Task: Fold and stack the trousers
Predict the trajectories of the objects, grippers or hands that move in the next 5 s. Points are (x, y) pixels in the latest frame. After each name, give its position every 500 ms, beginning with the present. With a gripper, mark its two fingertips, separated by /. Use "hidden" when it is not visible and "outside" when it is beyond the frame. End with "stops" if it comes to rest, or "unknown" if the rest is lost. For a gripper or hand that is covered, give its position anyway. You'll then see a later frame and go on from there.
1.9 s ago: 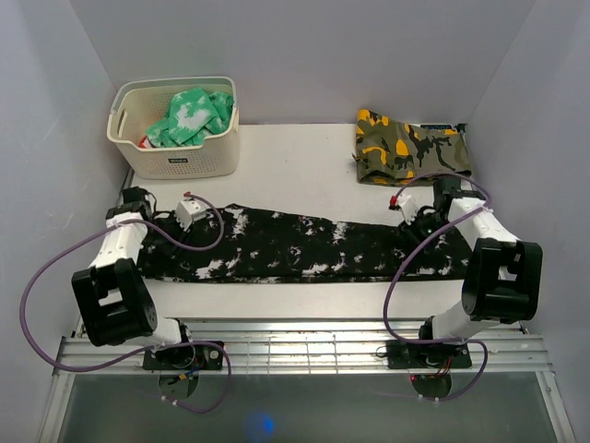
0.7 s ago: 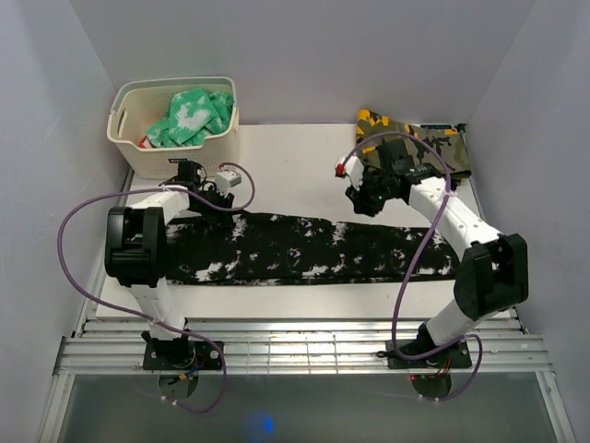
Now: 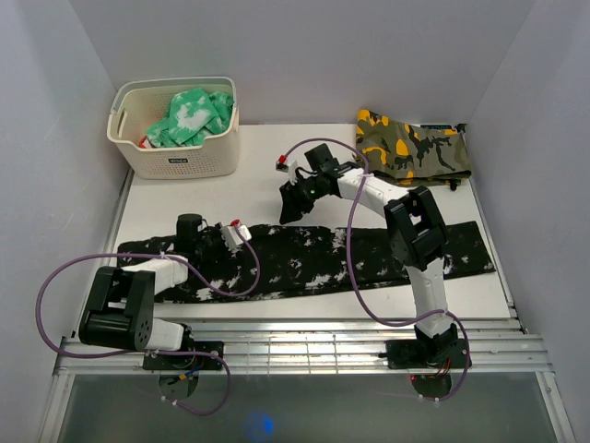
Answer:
robot's left gripper: (231, 241)/(231, 242) (229, 239)/(230, 241) (222, 226)/(222, 227) (210, 216)/(219, 223) (204, 209)/(216, 214) (207, 211)/(223, 218) (221, 235)/(236, 241) (226, 236)/(239, 241) (225, 232)/(237, 236) (229, 235)/(229, 235) (238, 225)/(238, 225)
robot's right gripper: (280, 223)/(285, 216) (268, 244)/(268, 244) (264, 257)/(266, 250) (251, 231)/(257, 213) (261, 240)/(261, 239) (263, 257)/(263, 256) (261, 250)/(261, 249) (261, 249)/(261, 249) (261, 249)/(261, 249) (266, 259)/(272, 232) (277, 281)/(277, 272)

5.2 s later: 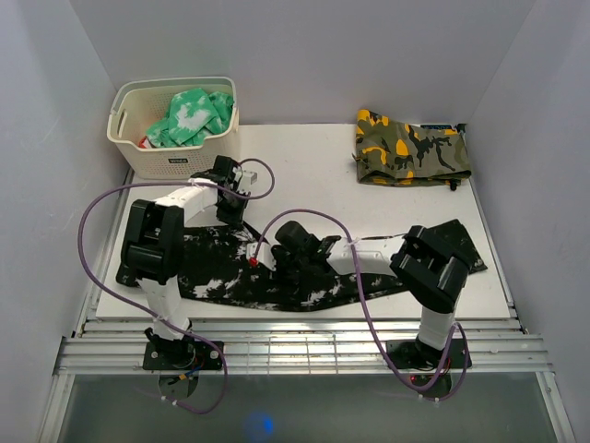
black and white tie-dye trousers: (297, 269) (300, 251) (300, 247) stops
robot's left gripper: (239, 227)/(239, 227) (230, 214)/(230, 214) stops
robot's right gripper: (277, 280)/(277, 272) (306, 249)/(316, 224) (292, 253)/(295, 239) (273, 283)/(273, 272) (265, 274)/(265, 262) (268, 280)/(268, 260) (270, 274)/(270, 268) (272, 277)/(272, 270) (271, 272)/(271, 272) (270, 276)/(270, 274) (271, 279)/(272, 268)

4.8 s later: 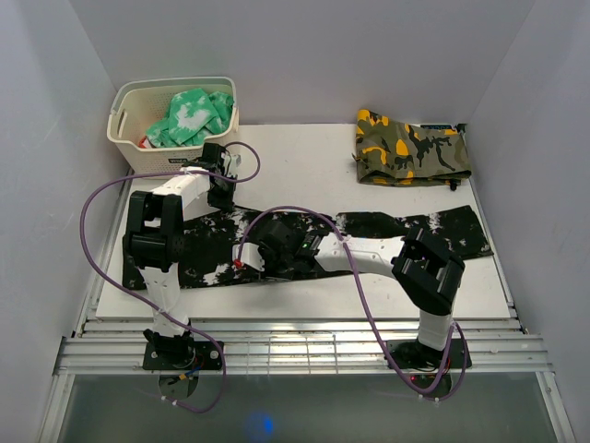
robot's left gripper: (229, 211)/(229, 211) (229, 211)/(229, 211) (229, 211)/(229, 211) (229, 211)/(229, 211) (229, 211)/(229, 211) (217, 195)/(241, 200) (187, 233)/(209, 231) (176, 255)/(193, 246) stops
robot's right gripper: (271, 274)/(271, 274) (271, 278)/(271, 268) (273, 274)/(273, 274) (272, 274)/(272, 274) (273, 279)/(273, 279) (283, 263)/(290, 236) (346, 237)/(363, 224) (392, 238)/(411, 239) (464, 231)/(472, 232) (479, 254)/(491, 255) (479, 248)/(490, 249)

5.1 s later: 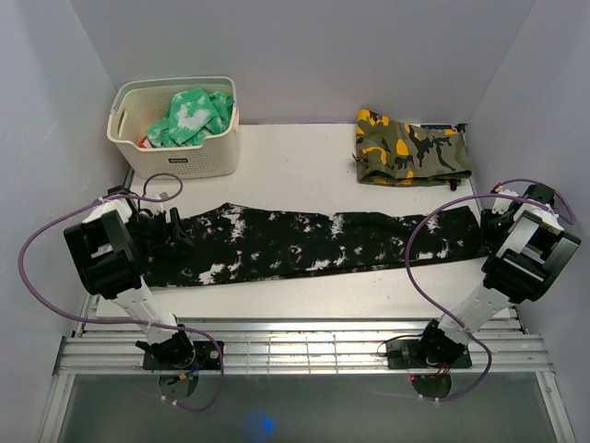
robot's left gripper: (175, 255)/(192, 246) (174, 255)/(192, 246) (174, 255)/(191, 247) (174, 255)/(191, 247) (168, 247)/(187, 243) (164, 245)/(184, 240) (156, 245)/(178, 239) (151, 243)/(175, 241) (158, 249)/(181, 245) (156, 243)/(178, 238) (155, 242)/(178, 237)
robot's right gripper: (478, 248)/(489, 249) (483, 248)/(484, 248) (492, 243)/(492, 243) (486, 255)/(490, 255) (450, 218)/(457, 217) (430, 225)/(430, 225) (443, 223)/(443, 223) (442, 220)/(460, 217) (462, 243)/(481, 242) (465, 244)/(466, 244) (487, 234)/(488, 234)

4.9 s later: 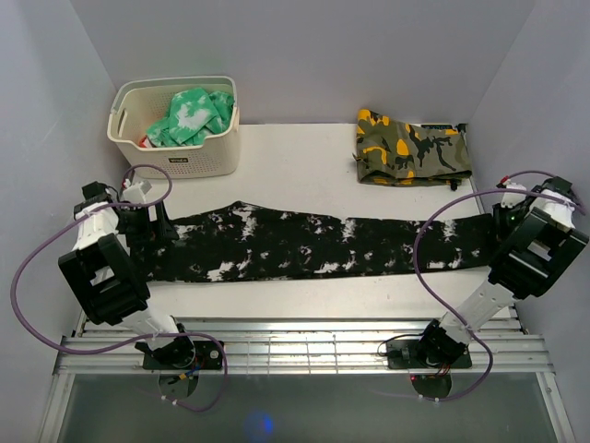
black and white tie-dye trousers: (308, 244) (291, 240) (270, 240) (263, 240) stops
robot's left gripper: (155, 242)/(178, 237) (160, 254)/(182, 248) (159, 256)/(182, 250) (159, 257)/(182, 250) (159, 257)/(182, 250) (159, 257)/(182, 251) (160, 255)/(183, 251) (179, 227)/(197, 228) (263, 231)/(272, 235) (290, 241)/(297, 239) (287, 220)/(299, 220)
robot's right gripper: (488, 243)/(489, 243) (423, 208)/(423, 208) (337, 217)/(337, 217) (298, 229)/(299, 229) (281, 239)/(282, 239) (275, 238)/(276, 238) (262, 246)/(277, 240) (325, 236)/(329, 235) (341, 264)/(343, 266) (363, 259)/(364, 261) (394, 232)/(406, 237)

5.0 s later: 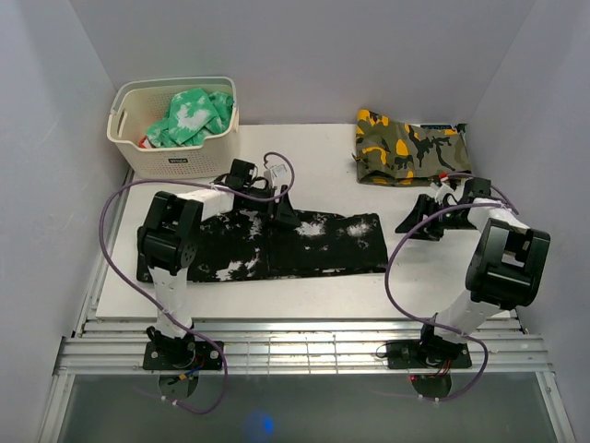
black and white tie-dye trousers: (262, 244) (263, 243) (269, 244) (312, 233) (322, 227) (302, 230) (298, 233) (295, 236) (293, 237) stops
robot's left gripper: (290, 224)/(300, 224) (189, 197)/(203, 190) (134, 254)/(149, 241) (180, 259)/(193, 253) (218, 252)/(223, 249) (226, 244)/(226, 244) (231, 246)/(231, 246) (234, 249)/(234, 249) stops
robot's right gripper: (395, 231)/(406, 236) (376, 244)/(385, 247) (388, 248)/(388, 248) (430, 215)/(431, 215) (404, 188)/(404, 188) (313, 199)/(313, 199) (276, 223)/(276, 223) (254, 233)/(255, 233) (246, 238)/(246, 238) (237, 245)/(237, 245) (233, 252)/(233, 252)

